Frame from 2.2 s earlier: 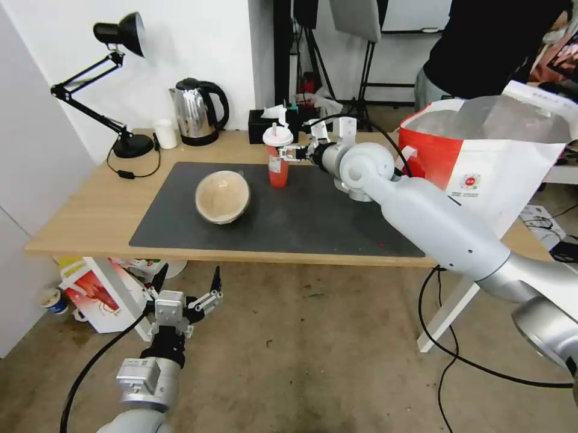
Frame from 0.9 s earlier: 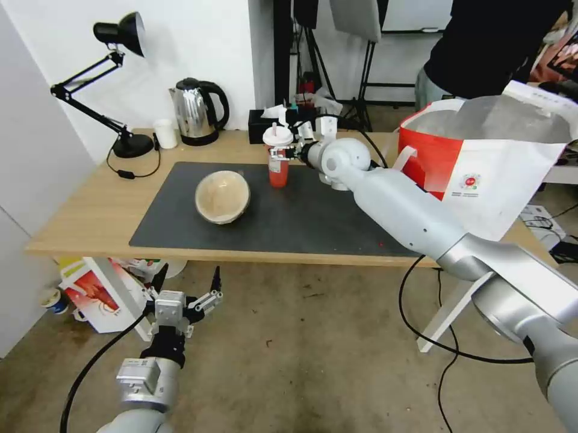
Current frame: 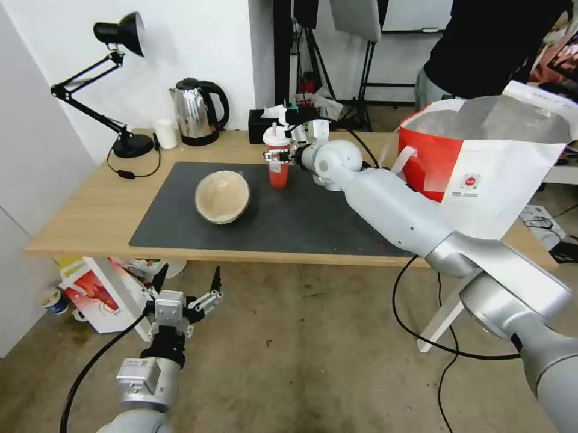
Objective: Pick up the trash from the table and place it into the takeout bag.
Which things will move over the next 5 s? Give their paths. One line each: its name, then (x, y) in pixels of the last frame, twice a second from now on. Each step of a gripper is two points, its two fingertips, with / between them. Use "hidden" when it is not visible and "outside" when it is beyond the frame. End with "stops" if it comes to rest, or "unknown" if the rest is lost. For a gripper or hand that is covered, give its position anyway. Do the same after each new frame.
red drink cup with white lid: (278, 158) (278, 158) (277, 158) (276, 158) (303, 127) (381, 93) (459, 58) (502, 76) (522, 92) (504, 100) (489, 119)
right gripper: (256, 153)/(275, 135) (253, 155)/(270, 137) (259, 156)/(273, 142) (264, 156)/(275, 146) (295, 128)/(305, 120) (372, 93)/(384, 85) (449, 58)/(462, 51) (493, 74)/(502, 67) (513, 88)/(520, 81) (495, 95)/(503, 88) (481, 107)/(490, 101)

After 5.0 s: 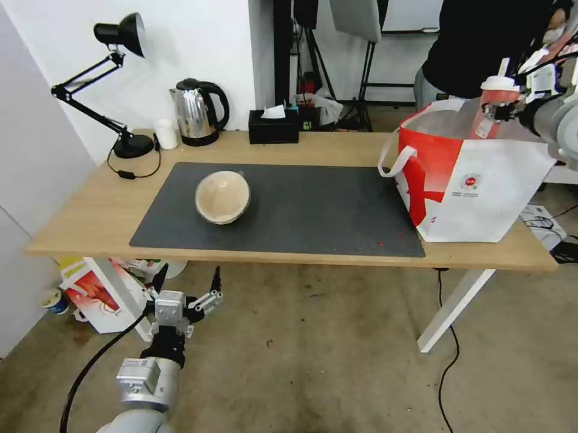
red drink cup with white lid: (489, 119) (460, 162) hidden hidden hidden hidden hidden hidden hidden hidden hidden
right gripper: (481, 107)/(490, 101) (459, 115)/(475, 92) (446, 105)/(472, 81) (424, 90)/(466, 67) (397, 75)/(461, 67) (408, 115)/(474, 116) (414, 171)/(483, 175) (412, 204)/(480, 210) (406, 230)/(468, 235) (399, 248)/(457, 251) (393, 260)/(450, 262)

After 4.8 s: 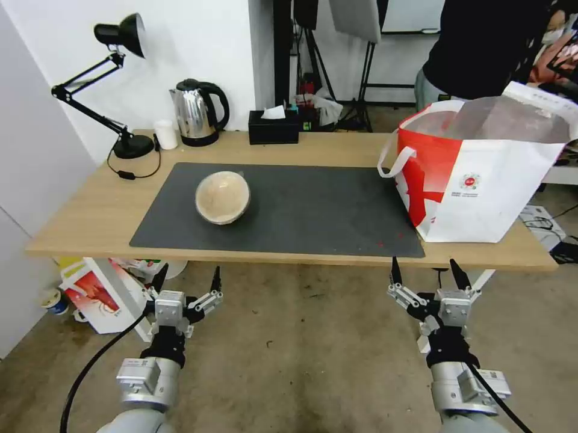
left gripper: (167, 263)/(218, 266) (167, 263)/(218, 266) (167, 263)/(218, 266) (167, 263)/(218, 266) (167, 263)/(218, 266) (167, 263)/(218, 266) (167, 263)/(218, 266) (167, 263)/(218, 265) (159, 245)/(214, 246) (134, 204)/(197, 203) (119, 189)/(182, 181)
right gripper: (395, 256)/(452, 259) (393, 262)/(450, 263) (394, 263)/(451, 264) (395, 266)/(450, 267) (394, 271)/(449, 272) stops

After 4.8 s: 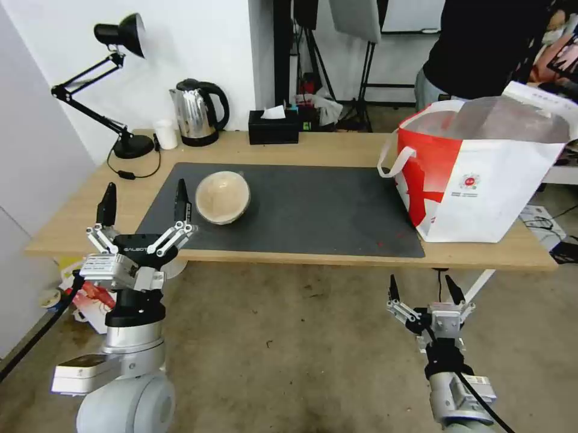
left gripper: (112, 182)/(182, 179) (130, 200)/(182, 186) (147, 218)/(183, 193) (163, 228)/(187, 196) (175, 224)/(190, 189) (168, 208)/(180, 172) (169, 213)/(177, 178) (171, 217)/(175, 185) (173, 220)/(174, 189) (178, 216)/(180, 185) (185, 214)/(188, 184)

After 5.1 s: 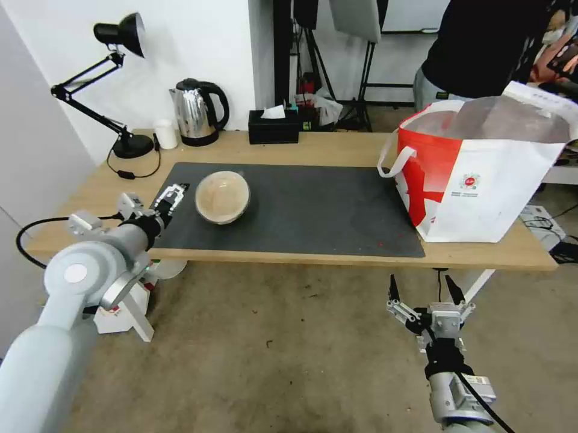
beige paper bowl: (222, 198) (222, 198) (222, 198) (222, 198) (222, 198) (225, 195) (235, 193) (247, 167) (258, 123) (280, 79) (353, 46)
left gripper: (187, 214)/(190, 184) (192, 216)/(196, 189) (200, 217)/(205, 190) (211, 215)/(217, 188) (219, 216)/(226, 190) (226, 213)/(231, 195) (226, 208)/(229, 202) (231, 183)/(232, 180) (240, 143)/(242, 140) (259, 101)/(261, 98) (325, 64)/(327, 61)

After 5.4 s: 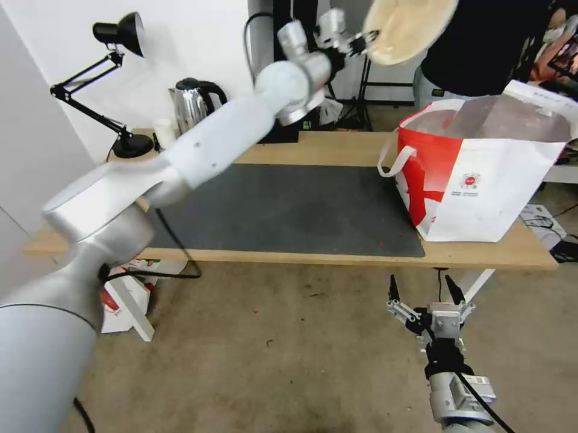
beige paper bowl: (411, 20) (462, 27) (474, 74) (467, 95) (460, 106) (456, 115) (458, 133) hidden hidden hidden hidden
left gripper: (377, 35)/(379, 32) (423, 40)/(425, 36) (435, 87)/(437, 83) (430, 104)/(432, 101) (425, 114)/(427, 111) (422, 123)/(424, 120) (424, 137)/(432, 125) (425, 148)/(442, 121) (407, 102)/(422, 68) (331, 84)/(349, 68) (240, 97)/(265, 100)

